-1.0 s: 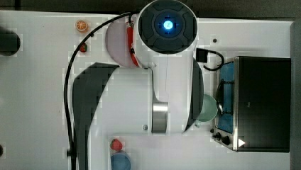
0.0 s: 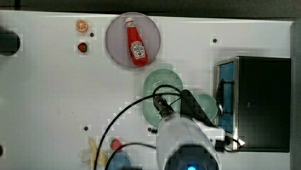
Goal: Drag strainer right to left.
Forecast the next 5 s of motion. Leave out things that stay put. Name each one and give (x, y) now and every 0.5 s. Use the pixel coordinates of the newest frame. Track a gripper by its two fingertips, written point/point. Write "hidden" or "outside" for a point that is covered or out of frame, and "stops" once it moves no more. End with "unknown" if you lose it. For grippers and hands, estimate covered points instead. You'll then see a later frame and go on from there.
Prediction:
green oval strainer: (163, 98) (163, 98) (163, 98) (158, 97) (154, 96) (139, 98) (127, 96) (109, 97) (103, 96) (88, 97) (74, 98)
gripper: (180, 129)/(163, 104) (164, 126)/(157, 106) (153, 106)/(149, 86) (151, 112)/(149, 93) (142, 111)/(140, 92) (131, 111)/(130, 93) (113, 109)/(111, 90) (101, 111)/(101, 93) (92, 107)/(92, 88) (73, 108)/(73, 89) (57, 110)/(58, 91)

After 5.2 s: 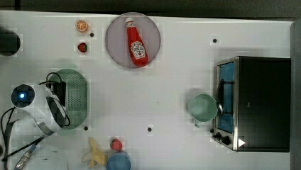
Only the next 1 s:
gripper: (58, 110)/(59, 91) (53, 106)/(54, 88) (55, 113)/(57, 94)

